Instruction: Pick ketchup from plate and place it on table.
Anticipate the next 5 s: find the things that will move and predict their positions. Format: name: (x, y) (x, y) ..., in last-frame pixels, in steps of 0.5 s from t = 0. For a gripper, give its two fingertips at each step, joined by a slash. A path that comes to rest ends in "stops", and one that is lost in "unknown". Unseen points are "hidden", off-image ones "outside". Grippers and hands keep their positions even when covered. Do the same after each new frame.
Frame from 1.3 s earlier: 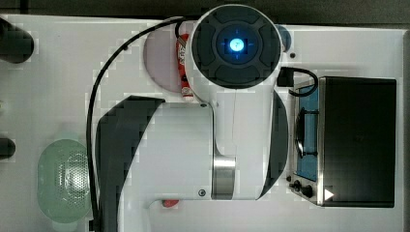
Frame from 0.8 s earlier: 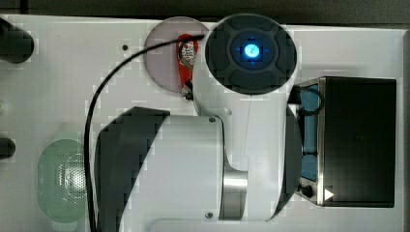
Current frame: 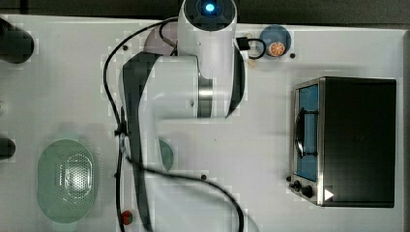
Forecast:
red ketchup bottle: hidden (187, 65) (187, 65) (187, 65) hidden hidden hidden hidden (225, 100) hidden hidden
gripper: (212, 91)/(183, 73) (213, 84)/(185, 76) (205, 62)/(178, 58) (201, 66)/(174, 63) (196, 68)/(175, 67) (195, 66)/(178, 64) (200, 63)/(182, 61) (207, 44)/(183, 39) (232, 83)/(208, 75) (230, 131)/(211, 124) (226, 149)/(203, 141)

